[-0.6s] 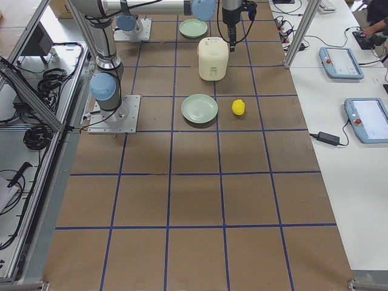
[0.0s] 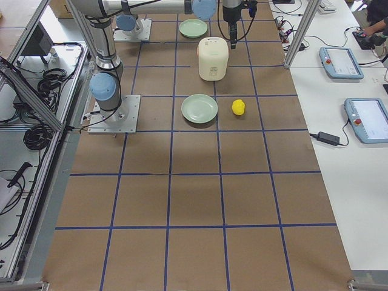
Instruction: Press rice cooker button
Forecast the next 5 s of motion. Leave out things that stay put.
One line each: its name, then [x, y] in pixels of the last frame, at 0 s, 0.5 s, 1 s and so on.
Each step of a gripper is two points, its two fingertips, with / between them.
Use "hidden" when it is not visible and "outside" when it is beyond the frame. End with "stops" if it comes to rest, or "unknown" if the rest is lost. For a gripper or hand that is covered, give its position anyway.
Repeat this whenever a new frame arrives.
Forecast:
black robot gripper: [233, 49]/[233, 48] [230, 46]/[230, 45] [227, 43]/[227, 42] [223, 44]/[223, 42] [219, 49]/[219, 48] [216, 52]/[216, 51] stops

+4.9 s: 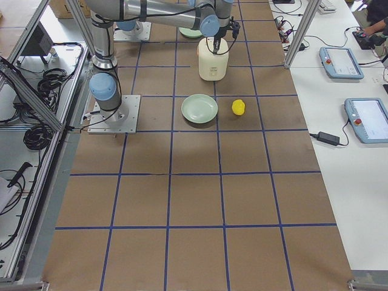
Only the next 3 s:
cream rice cooker lid: [213, 47] [214, 39] [214, 32] [215, 25] stops
black robot gripper: [215, 55]/[215, 53] [213, 46]/[213, 45] [210, 38]/[210, 37] [208, 31]/[208, 30] [206, 32]/[206, 31] [209, 38]/[209, 37] [211, 43]/[211, 42]

